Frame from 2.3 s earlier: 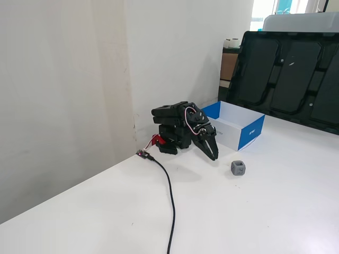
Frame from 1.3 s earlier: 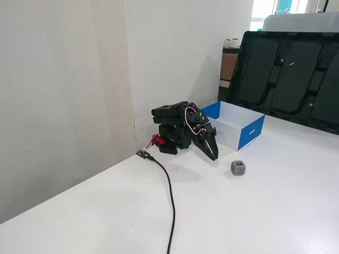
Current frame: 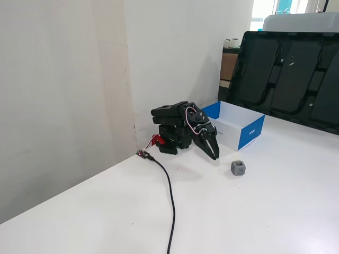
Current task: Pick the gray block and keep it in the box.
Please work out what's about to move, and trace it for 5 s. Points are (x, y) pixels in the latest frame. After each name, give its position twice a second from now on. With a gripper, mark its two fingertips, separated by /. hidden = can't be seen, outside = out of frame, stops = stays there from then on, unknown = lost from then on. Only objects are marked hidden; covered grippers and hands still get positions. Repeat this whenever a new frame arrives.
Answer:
gripper: (217, 159)/(217, 159) (221, 155)/(221, 155) (221, 153)/(221, 153) (224, 156)/(224, 156) (227, 165)/(233, 164) (231, 162)/(242, 160) (228, 162)/(242, 161) (230, 164)/(245, 163) (230, 167)/(245, 166) (229, 169)/(243, 168) (229, 169)/(239, 169)

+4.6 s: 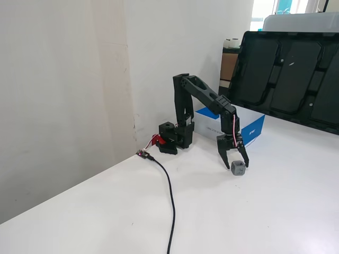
gray block: (238, 168) (237, 169) (240, 165) (251, 144) (248, 119) (239, 102) (231, 107) (234, 125) (237, 128) (239, 131) (240, 132)
gripper: (229, 169)/(244, 168) (230, 170)/(239, 170) (234, 168)/(243, 168) (244, 149)/(254, 147) (247, 122)/(255, 118) (232, 106)/(239, 102) (225, 107)/(231, 103) (227, 109)/(235, 103) (230, 112)/(233, 110) (241, 123)/(244, 122) (230, 141)/(233, 140)

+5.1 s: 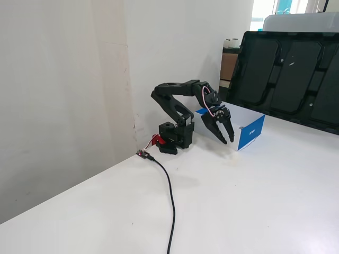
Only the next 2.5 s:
gripper: (228, 144)/(231, 143) (221, 151)/(223, 150) (219, 156)/(220, 155) (215, 160)/(216, 160) stops

